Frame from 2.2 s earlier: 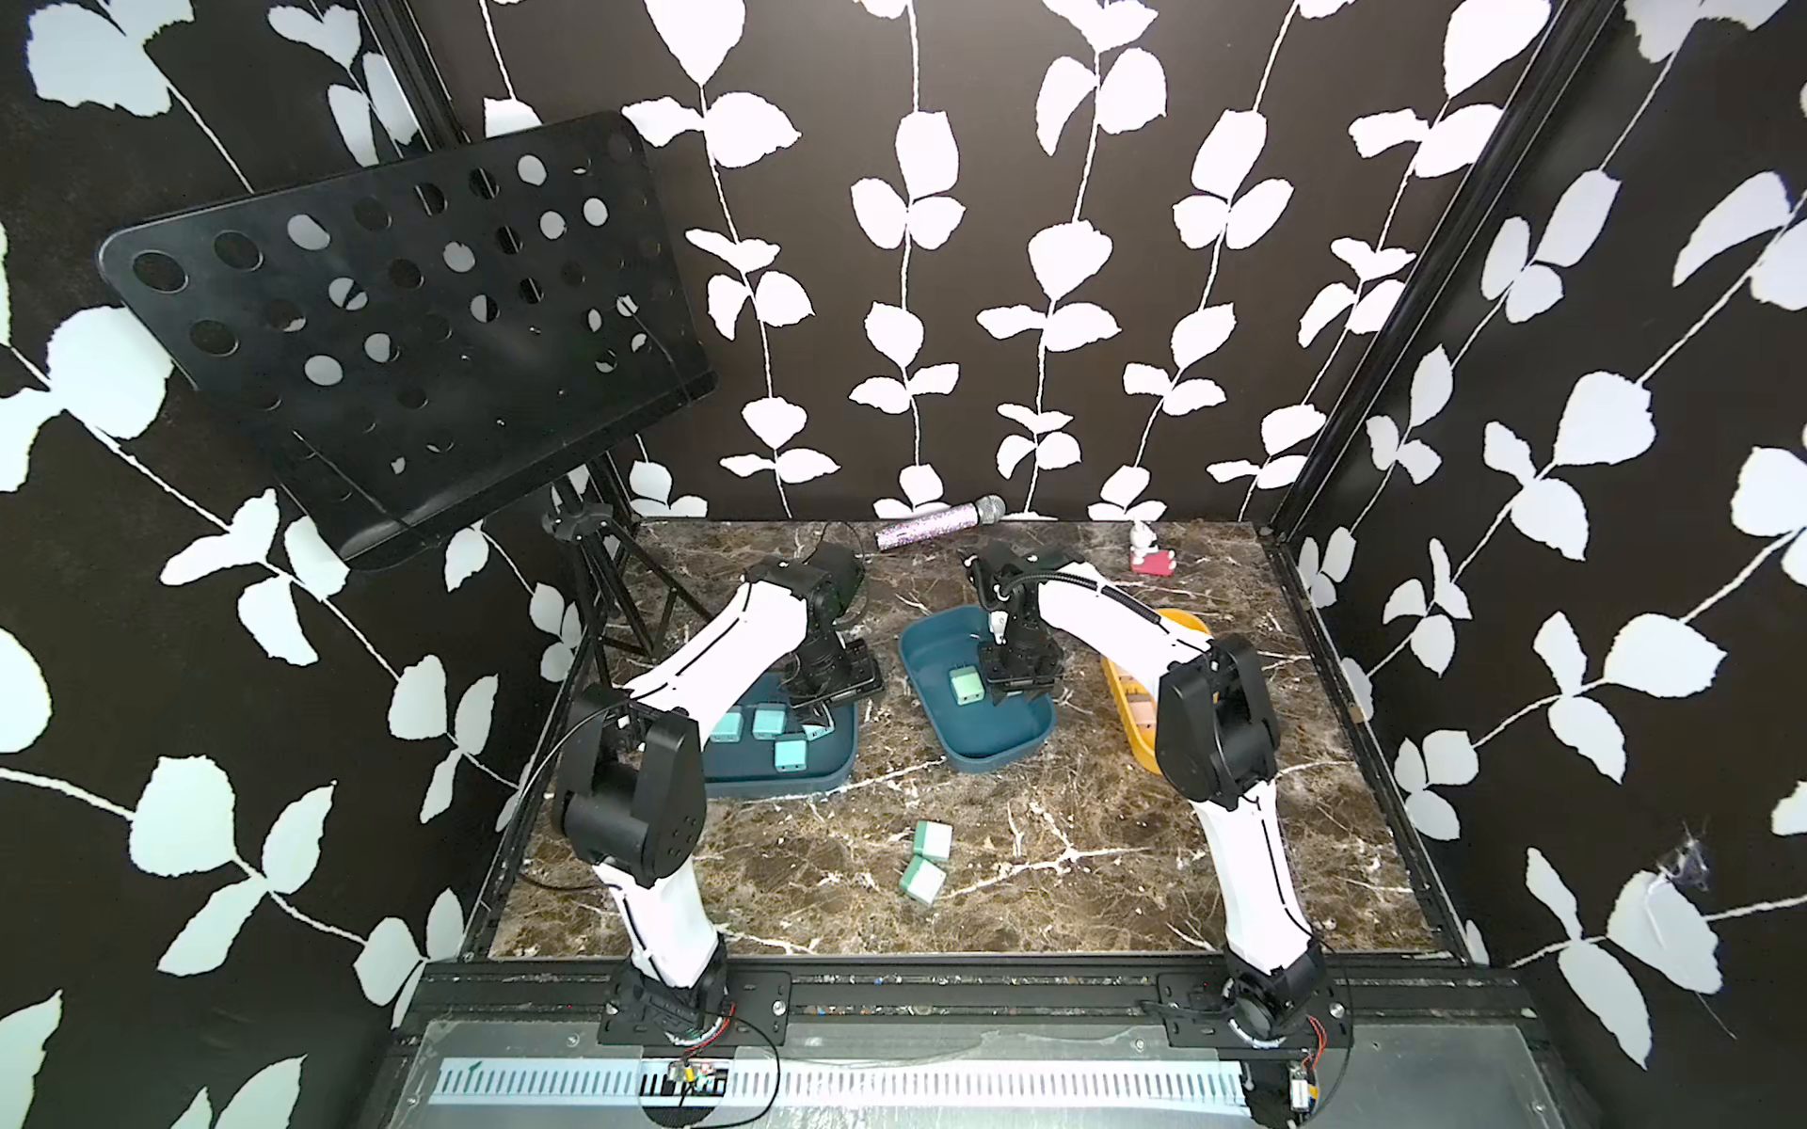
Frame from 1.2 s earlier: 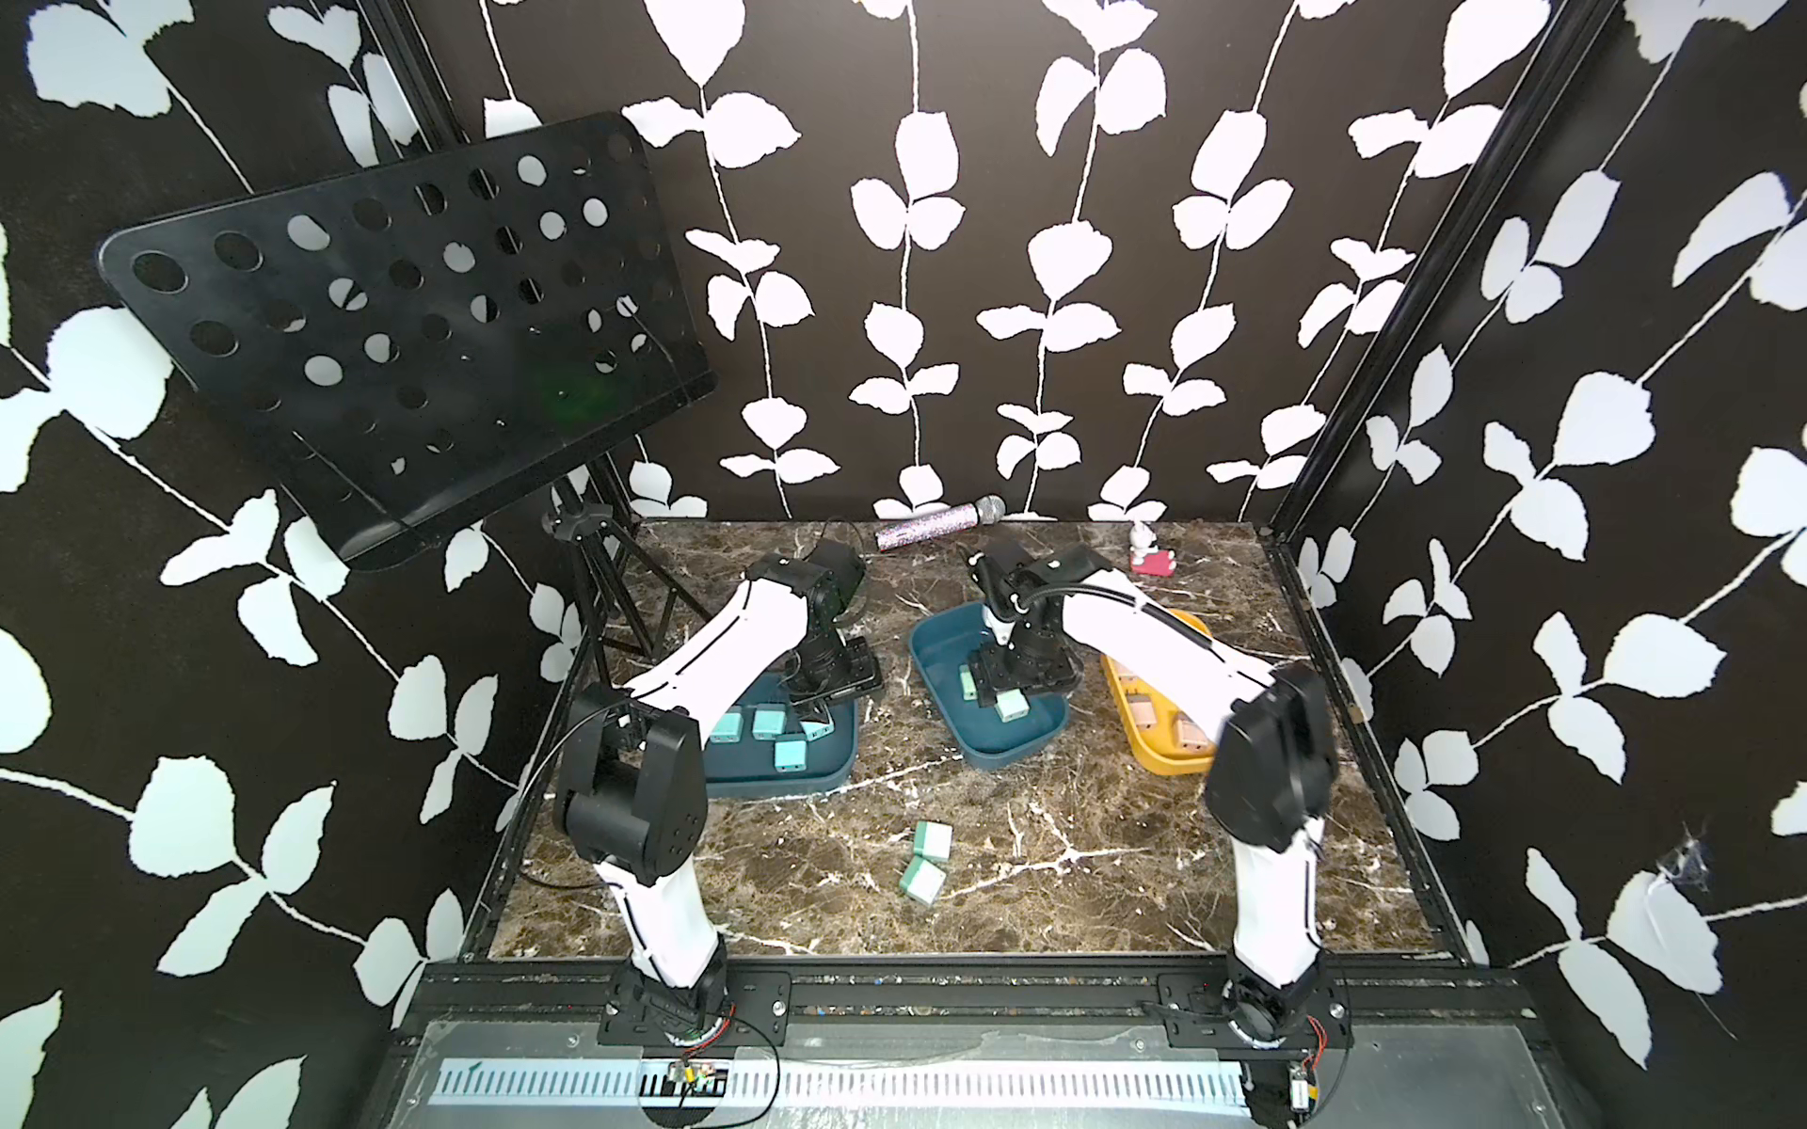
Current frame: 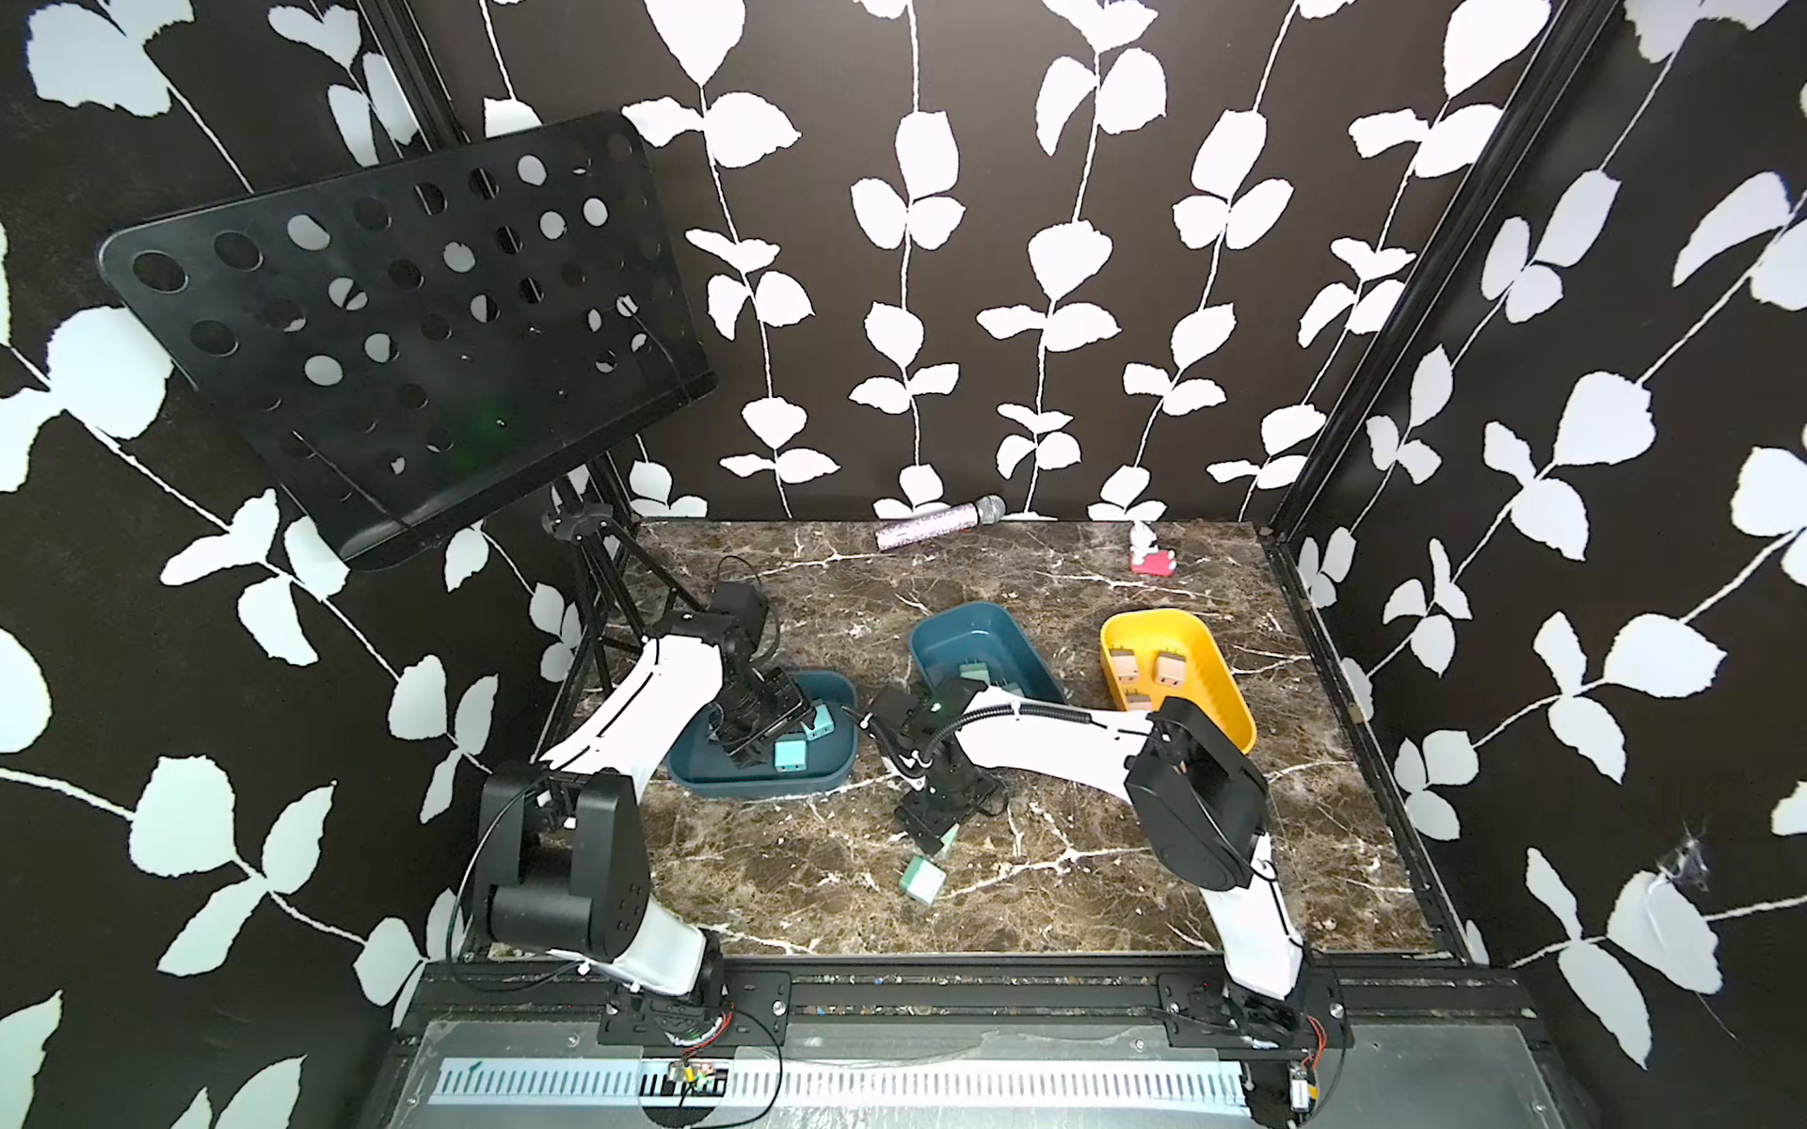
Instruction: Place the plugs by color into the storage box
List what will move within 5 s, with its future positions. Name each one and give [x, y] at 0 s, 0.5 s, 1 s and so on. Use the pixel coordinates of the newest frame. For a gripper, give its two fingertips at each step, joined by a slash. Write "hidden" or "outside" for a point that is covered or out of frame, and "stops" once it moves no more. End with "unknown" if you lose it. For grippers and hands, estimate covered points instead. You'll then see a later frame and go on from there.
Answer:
green plug 2: [937, 838] [935, 824] hidden hidden [985, 733] [982, 731] hidden [982, 731] [982, 731] [982, 731] hidden
robot's left gripper: [770, 758]/[810, 727] [770, 757]/[810, 727] [771, 758]/[810, 728] [772, 751]/[811, 721] [770, 744]/[811, 715] [724, 702]/[766, 674] [712, 734]/[751, 702] [712, 737]/[751, 704] stops
robot's right gripper: [923, 847]/[960, 811] [913, 825]/[934, 807] [947, 668]/[971, 660] [966, 729]/[989, 723] [956, 734]/[997, 724] [900, 800]/[945, 765] [902, 894]/[938, 847] [906, 893]/[932, 858] [914, 870]/[935, 844] [916, 641]/[944, 627] [906, 845]/[949, 806]

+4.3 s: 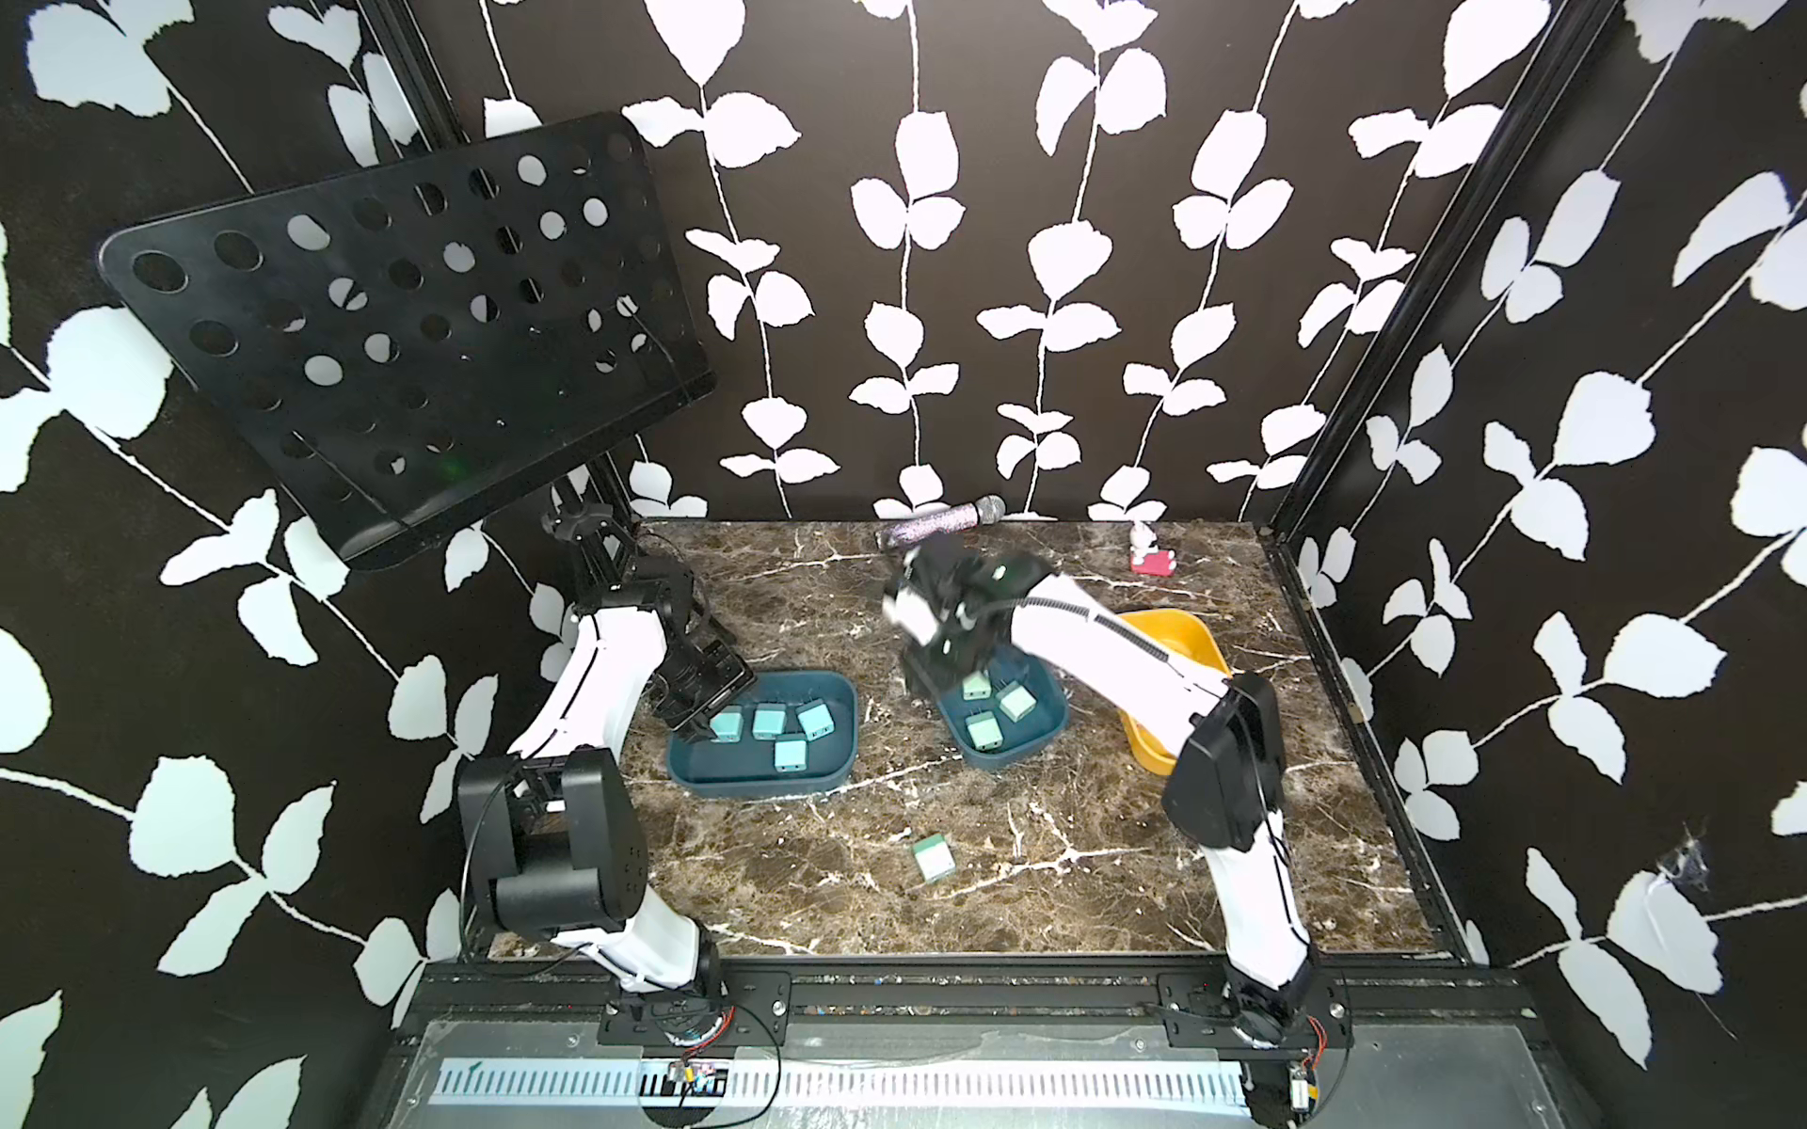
teal bin with blue plugs: [762, 734] [762, 734] [762, 734] [762, 734] [762, 734] [762, 734] [762, 734] [762, 734] [762, 734] [777, 732] [859, 708]
teal bin with green plugs: [988, 683] [988, 683] [988, 683] [988, 683] [988, 683] [988, 683] [988, 683] [987, 682] [986, 681] [985, 680] [1024, 664]
green plug 3: [932, 855] [932, 855] [932, 855] [935, 861] [926, 827] [957, 649] [945, 637] [942, 645] [939, 653] [937, 658] [992, 633]
robot's left gripper: [716, 734]/[754, 701] [716, 744]/[753, 711] [722, 758]/[759, 724] [722, 757]/[759, 723] [725, 755]/[762, 721] [729, 754]/[764, 720] [727, 753]/[763, 717] [727, 754]/[762, 719] [774, 735]/[814, 707] [859, 728]/[902, 708] [934, 655]/[971, 630]
robot's right gripper: [907, 690]/[930, 674] [909, 760]/[949, 731] [910, 859]/[957, 826] [916, 875]/[946, 855] [906, 830]/[929, 816] [947, 648]/[969, 645] [925, 638]/[946, 637] [922, 660]/[954, 659] [940, 627]/[986, 626] [1087, 679]/[1139, 693] [1074, 664]/[1118, 688]

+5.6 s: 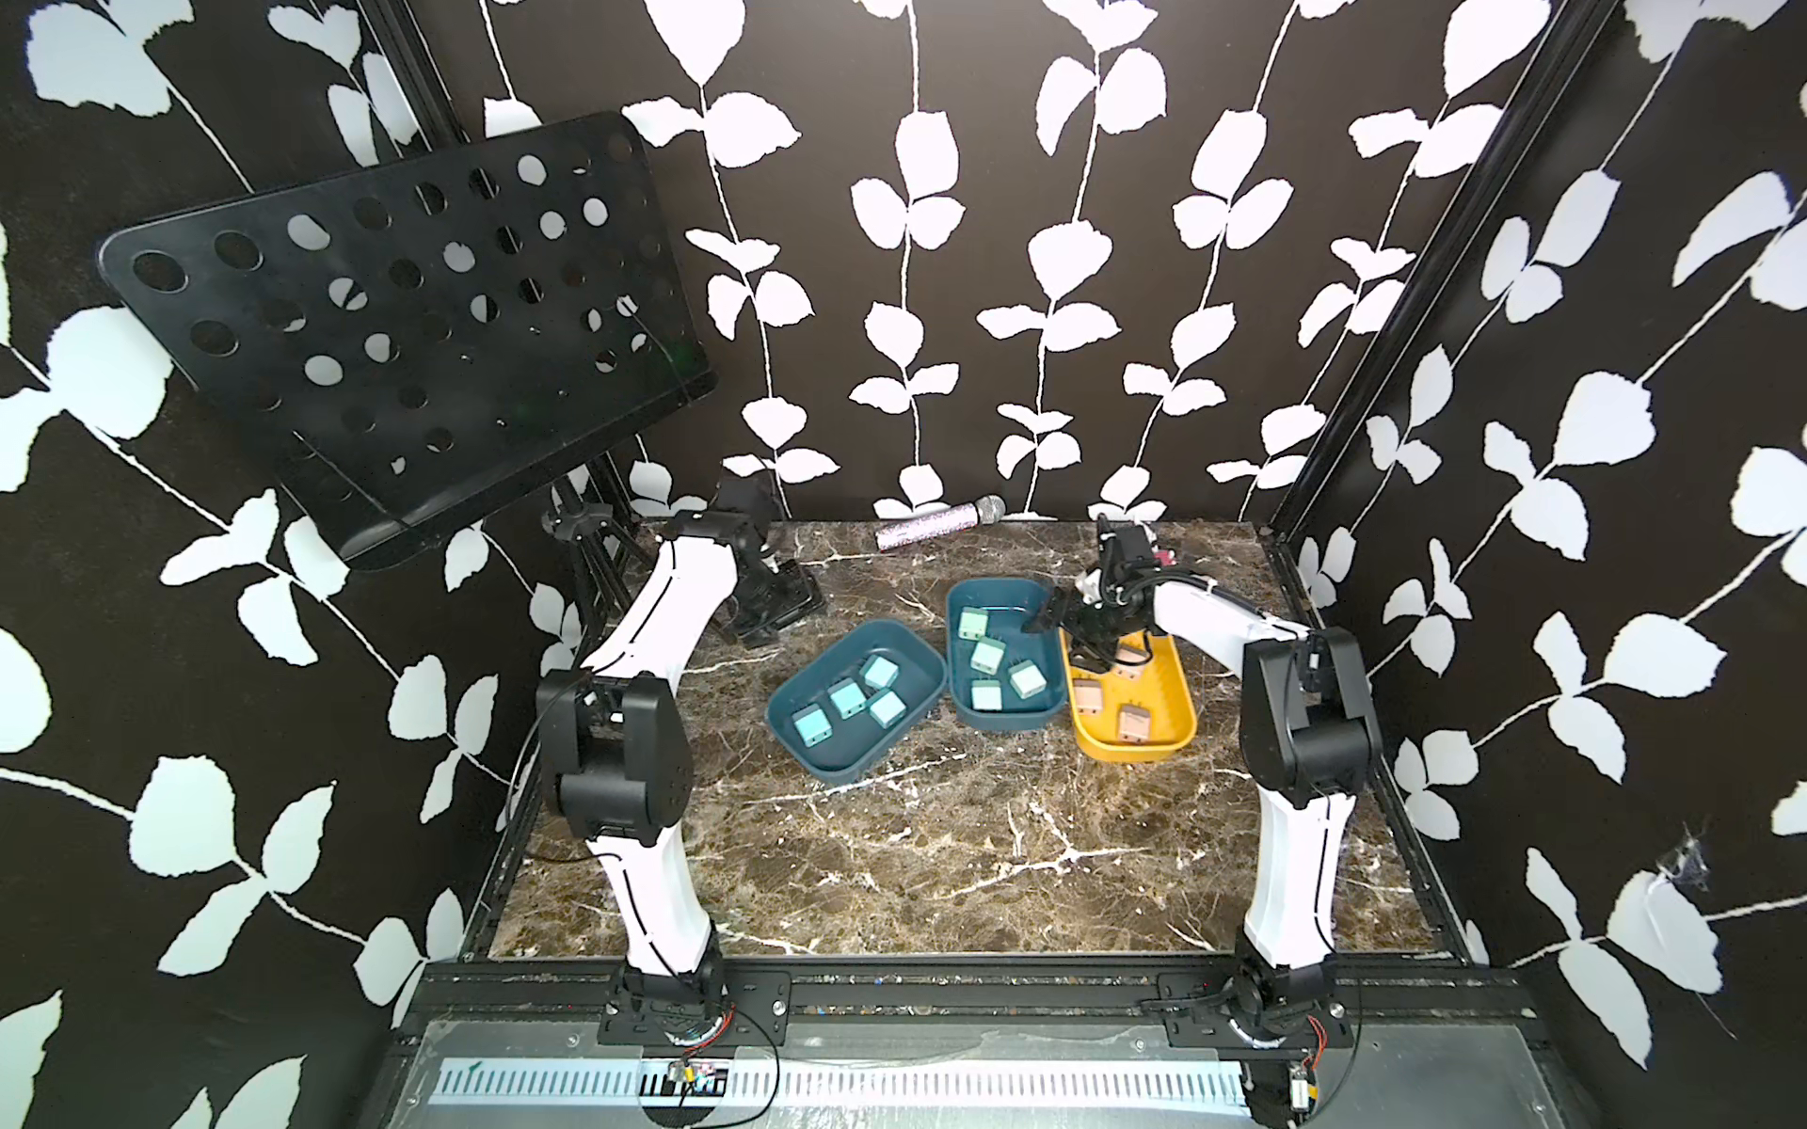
robot's left gripper: [782, 639]/[825, 615] [782, 685]/[829, 672] [774, 665]/[822, 660] [770, 673]/[818, 673] [788, 741]/[834, 721] [816, 750]/[861, 726] [719, 676]/[780, 659] [687, 699]/[753, 701] [688, 679]/[755, 676] stops
robot's right gripper: [1020, 629]/[1057, 657] [1028, 634]/[1067, 660] [1107, 636]/[1153, 661] [1126, 661]/[1177, 682] [1114, 689]/[1163, 712] [1093, 698]/[1143, 721] [1187, 662]/[1251, 689] [1214, 722]/[1286, 743] [1224, 716]/[1294, 741] [1209, 677]/[1278, 696] [1180, 681]/[1250, 688]

